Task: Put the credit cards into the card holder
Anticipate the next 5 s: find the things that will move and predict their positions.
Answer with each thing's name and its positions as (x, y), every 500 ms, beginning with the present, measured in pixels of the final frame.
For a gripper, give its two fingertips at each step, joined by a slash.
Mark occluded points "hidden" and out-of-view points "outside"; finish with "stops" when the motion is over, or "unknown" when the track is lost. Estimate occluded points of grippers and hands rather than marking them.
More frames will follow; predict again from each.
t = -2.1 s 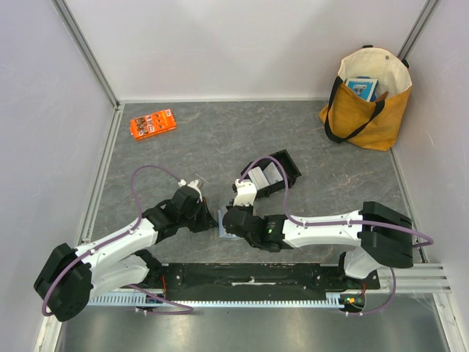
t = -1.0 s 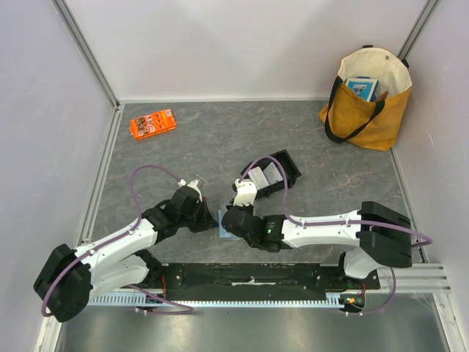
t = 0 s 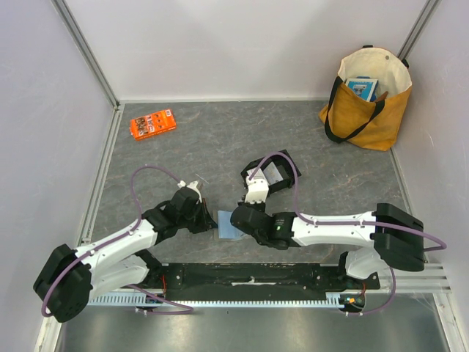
silver credit card: hidden (243, 221) (242, 223) (242, 225) (242, 226) (241, 225) (238, 227) (235, 228) (233, 228) (228, 229) (227, 228)
robot's right gripper: (242, 209)/(242, 209) (247, 212)/(247, 212) (245, 221)/(245, 221) (242, 223)/(242, 223) (239, 224)/(239, 224) (241, 221)/(241, 221) (235, 225)/(235, 225) (232, 225)/(235, 226) (231, 223)/(241, 224) (228, 228)/(233, 227) (227, 225)/(236, 225)

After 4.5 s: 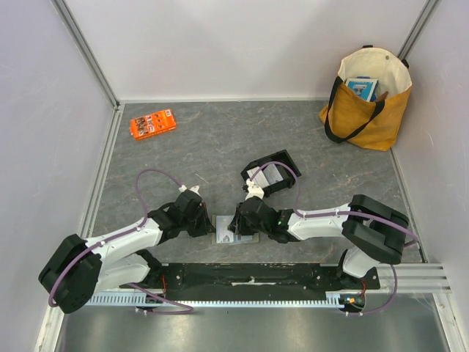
robot's right gripper: (229, 228)/(232, 227) (228, 222)/(237, 222) (240, 189)/(255, 187) (256, 168)/(273, 168) (255, 174)/(270, 174) (252, 176)/(266, 176) (254, 173)/(265, 173) (254, 174)/(267, 174) (255, 175)/(265, 175) (257, 174)/(263, 174) (259, 173)/(262, 173)

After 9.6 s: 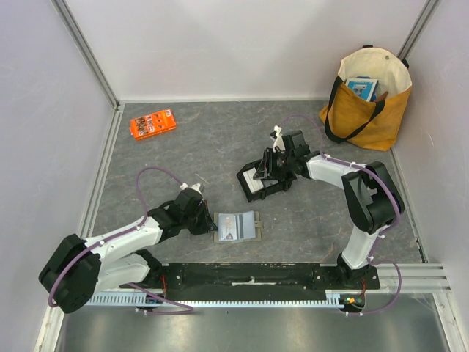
robot's right gripper: (255, 178)/(261, 178) (255, 177)/(260, 178) (253, 178)/(262, 179) (254, 179)/(264, 179) (255, 178)/(261, 179) (256, 178)/(260, 178) (258, 175)/(261, 175) (265, 177)/(266, 177) (264, 174)/(264, 174) (262, 175)/(262, 175) (262, 177)/(263, 177)

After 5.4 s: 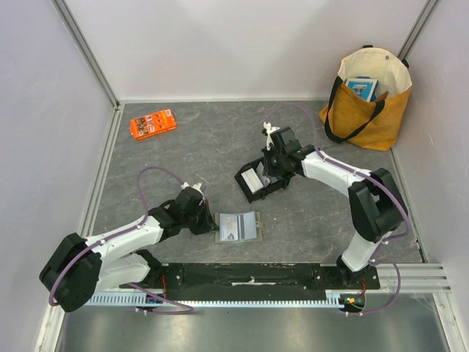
silver credit card: (263, 174) (253, 189) (244, 203) (229, 213) hidden hidden hidden hidden hidden hidden hidden
robot's right gripper: (264, 173)/(264, 173) (263, 168)/(263, 168) (246, 194)/(246, 194) (229, 215)/(229, 215) (226, 215)/(226, 215) (226, 217)/(226, 217) (226, 216)/(226, 216) (225, 216)/(225, 216) (229, 216)/(229, 216) (220, 216)/(220, 216) (223, 217)/(223, 217)

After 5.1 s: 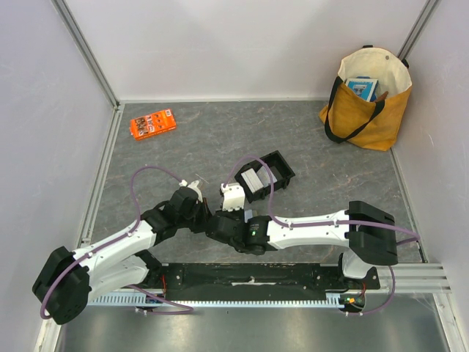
silver credit card: hidden hidden hidden hidden hidden (250, 219) (245, 223) (244, 226) stops
robot's right gripper: (224, 217)/(224, 217) (222, 216)/(222, 216) (223, 217)/(223, 217) (225, 218)/(225, 218) (236, 215)/(236, 215) (250, 217)/(250, 217) (243, 221)/(243, 221) (242, 226)/(242, 226) (240, 227)/(240, 227) stops

